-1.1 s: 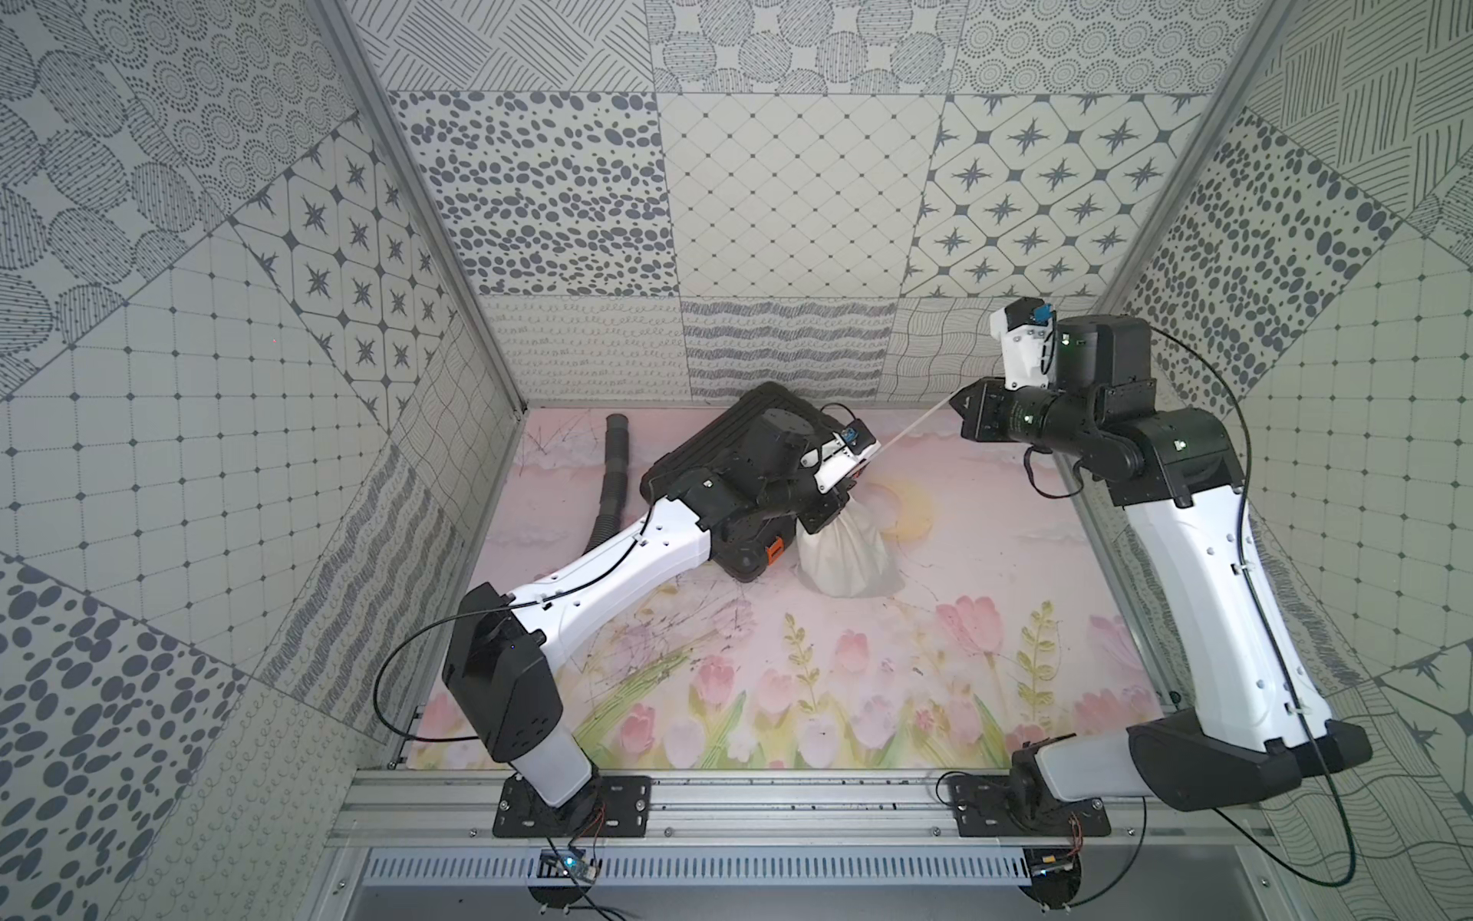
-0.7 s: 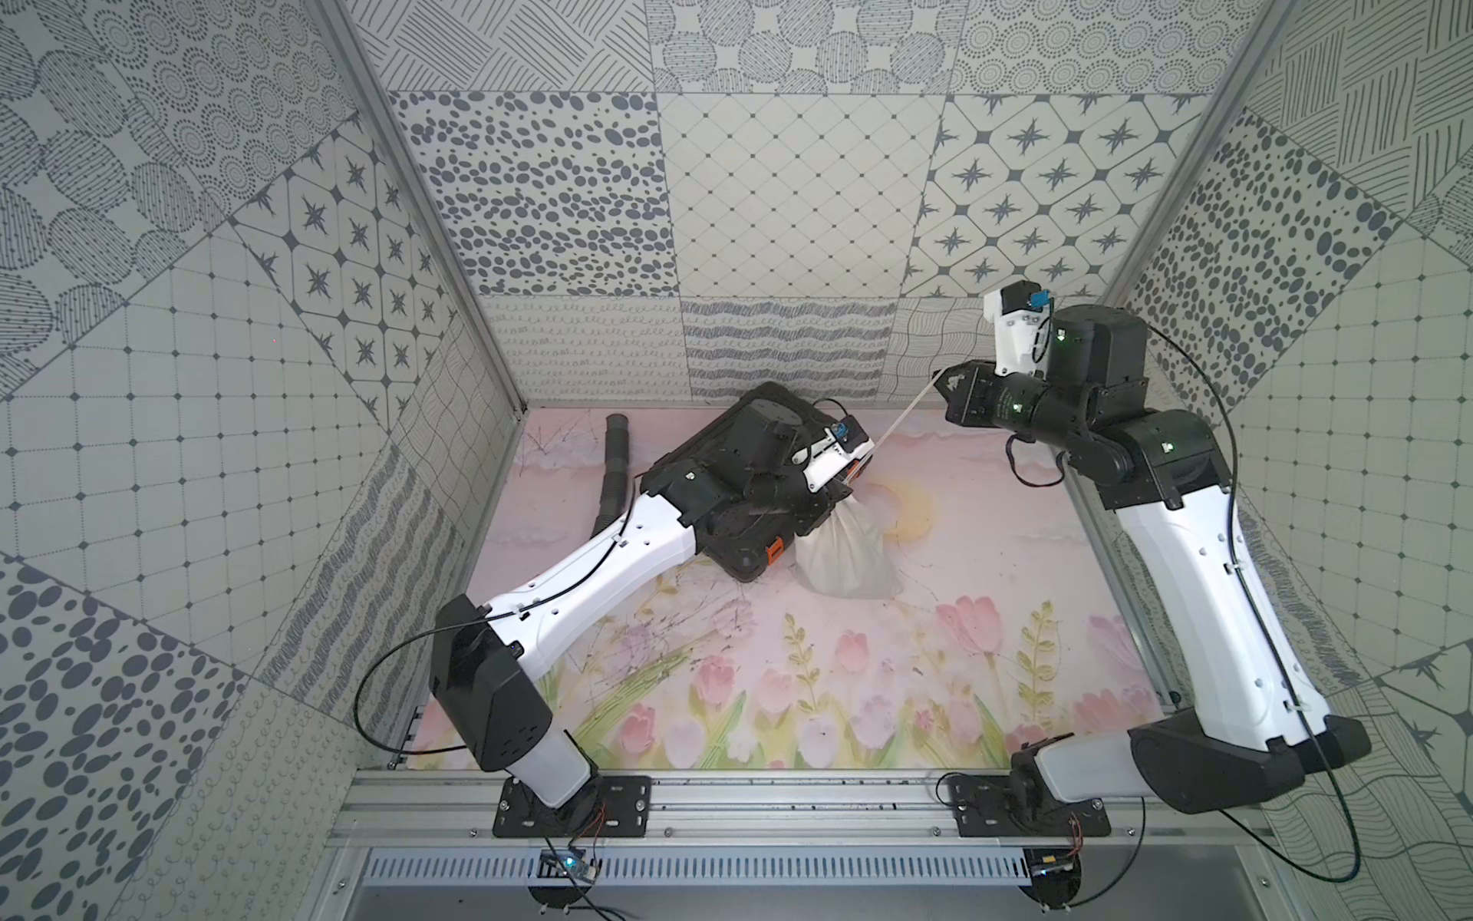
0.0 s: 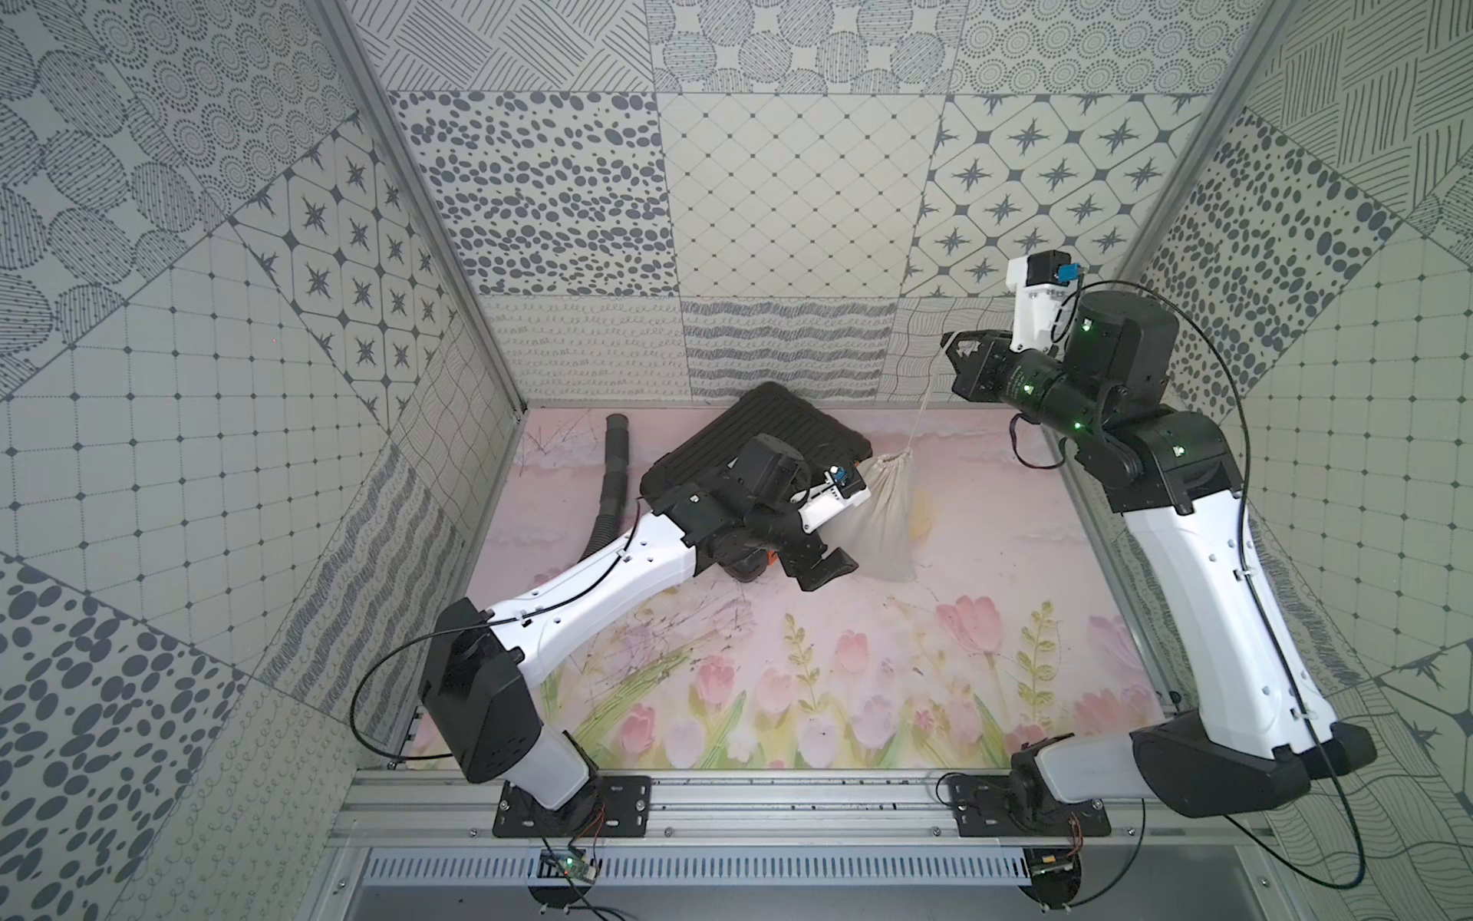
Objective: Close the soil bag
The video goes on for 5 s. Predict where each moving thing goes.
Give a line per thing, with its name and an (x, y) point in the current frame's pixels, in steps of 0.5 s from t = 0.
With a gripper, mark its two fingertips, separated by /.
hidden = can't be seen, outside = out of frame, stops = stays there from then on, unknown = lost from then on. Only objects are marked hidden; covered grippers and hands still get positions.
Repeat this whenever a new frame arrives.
white cloth drawstring bag: (875, 520) (872, 522) (870, 523) (865, 523) (838, 509) (771, 488) (697, 504) (658, 526) (657, 543) (645, 563) (632, 582)
robot's left gripper: (828, 515)/(856, 568) (858, 447)/(889, 500) (900, 464)/(902, 467) (892, 467)/(893, 470) (859, 444)/(861, 446) (776, 404)/(779, 406) (687, 405)/(690, 407) (643, 436)/(646, 437) (620, 460)/(623, 462) (607, 493)/(611, 494) (612, 514)/(615, 515)
robot's right gripper: (943, 339)/(945, 339) (943, 345)/(946, 345) (941, 349)/(944, 349) (965, 400)/(973, 402) (921, 484)/(966, 503) (882, 516)/(904, 528) (878, 511)/(899, 524) (876, 511)/(898, 525) (867, 515)/(890, 531) (847, 524)/(872, 539) (833, 522)/(860, 536)

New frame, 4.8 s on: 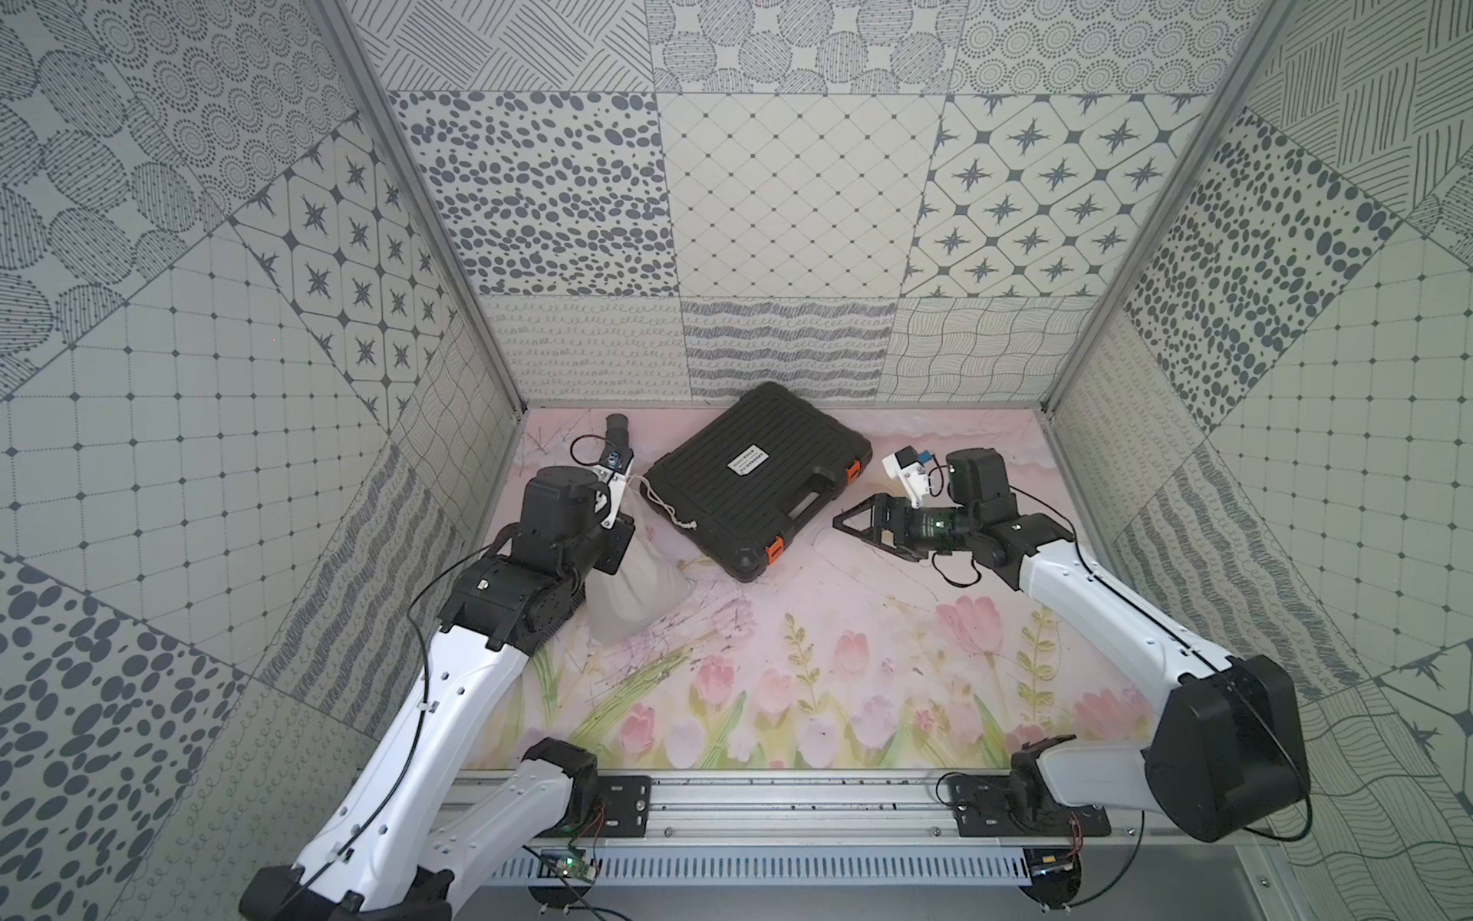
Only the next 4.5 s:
robot's left gripper: (604, 506)/(607, 508) (638, 540)/(640, 541) (657, 561)/(660, 562) (636, 535)/(691, 547) (625, 509)/(683, 520) (612, 494)/(672, 500) (577, 542)/(634, 533) (588, 553)/(637, 543) (605, 532)/(653, 529) (610, 523)/(660, 524)
robot's right gripper: (834, 523)/(860, 537) (835, 523)/(864, 537) (839, 527)/(868, 540) (843, 528)/(872, 541) (862, 500)/(892, 513) (949, 460)/(993, 475) (958, 523)/(1007, 532) (954, 518)/(1003, 523) (933, 521)/(983, 521) (936, 519)/(988, 519)

